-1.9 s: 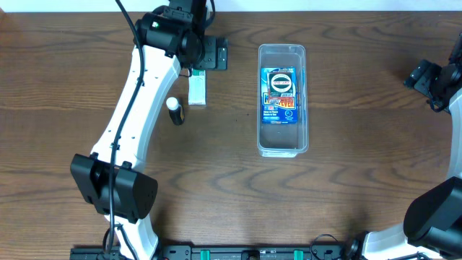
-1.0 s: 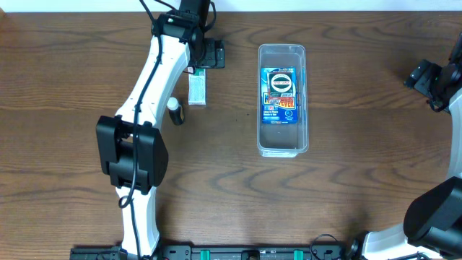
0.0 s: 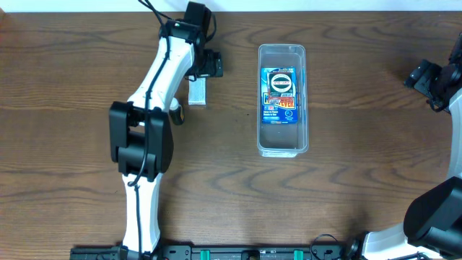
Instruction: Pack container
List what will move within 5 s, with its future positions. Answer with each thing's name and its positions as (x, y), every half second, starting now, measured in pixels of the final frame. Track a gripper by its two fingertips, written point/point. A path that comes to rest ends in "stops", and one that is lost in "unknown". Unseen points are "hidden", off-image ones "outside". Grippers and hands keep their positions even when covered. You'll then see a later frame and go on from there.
white and green box: (197, 86) (197, 86) (197, 86) (197, 86) (197, 86) (197, 86) (197, 86) (197, 86) (199, 85) (200, 84) (196, 71)
robot's left gripper: (182, 76)/(213, 74) (183, 80)/(214, 78) (185, 84)/(215, 82) (185, 84)/(215, 82) (185, 85)/(215, 83) (185, 86)/(215, 84) (185, 90)/(215, 88) (189, 90)/(212, 88) (192, 90)/(209, 88) (194, 89)/(207, 88) (192, 87)/(206, 86)

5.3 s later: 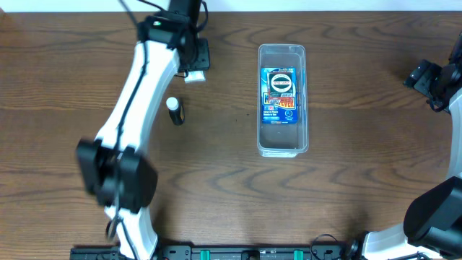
white and green box: (193, 62) (245, 85) (284, 123) (288, 124) (286, 122) (285, 124) (285, 126) (285, 128) (285, 130) stops
robot's left gripper: (185, 63)/(201, 61) (243, 91)/(261, 94) (278, 123)/(295, 126) (279, 125)/(294, 127) (278, 122)/(293, 123) (278, 124)/(293, 125) (277, 127)/(292, 129) (276, 127)/(299, 129) (279, 127)/(300, 129) (280, 131)/(298, 132) (283, 131)/(301, 132)

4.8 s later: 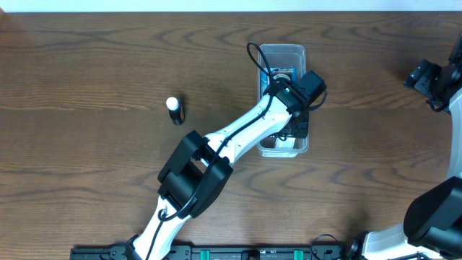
robot's left gripper: (281, 131)/(298, 132) (285, 131)/(302, 131) (277, 127)/(295, 127) (278, 112)/(297, 113) (179, 96)/(219, 95) (133, 93)/(172, 88) (145, 98)/(180, 96) (151, 106)/(184, 104) (156, 114)/(188, 111) (159, 116)/(188, 113) (165, 115)/(185, 113)

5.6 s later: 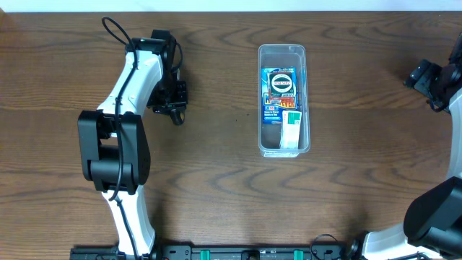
small dark bottle with white cap: (175, 111) (175, 110) (175, 108) (219, 100) hidden (269, 121) (270, 123) (271, 126) (271, 127) stops
robot's left gripper: (169, 113)/(181, 112) (170, 112)/(180, 111) (170, 110)/(179, 108) (212, 98)/(223, 99) (261, 112)/(272, 112) (265, 118)/(275, 118) (268, 123)/(278, 123) (267, 125)/(276, 125) (266, 126)/(276, 127) (268, 130)/(278, 130) (267, 131)/(277, 131)

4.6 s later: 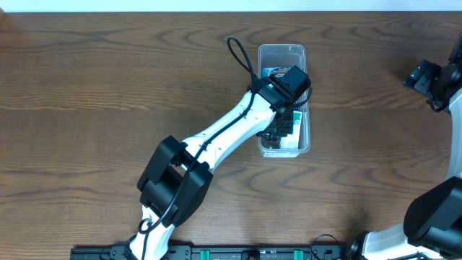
robot's left gripper: (268, 130)/(278, 130) (266, 131)/(276, 132) (265, 131)/(279, 131) (270, 123)/(285, 123) (243, 96)/(277, 96) (172, 117)/(219, 115) (134, 175)/(179, 182) (117, 192)/(161, 198) (154, 151)/(195, 163) (133, 141)/(171, 140) (123, 141)/(162, 140)

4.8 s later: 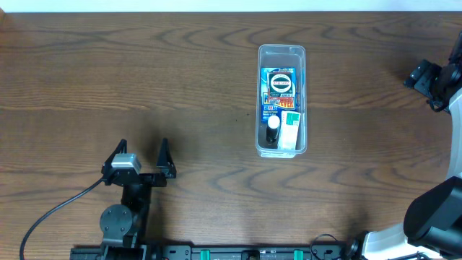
robot's right gripper: (417, 81)/(452, 103) (417, 81)/(452, 103) (417, 81)/(452, 103) (417, 81)/(452, 103) (417, 81)/(452, 103) (418, 88)/(454, 111) (377, 128)/(419, 145) (354, 135)/(394, 144) (335, 142)/(371, 143) stops

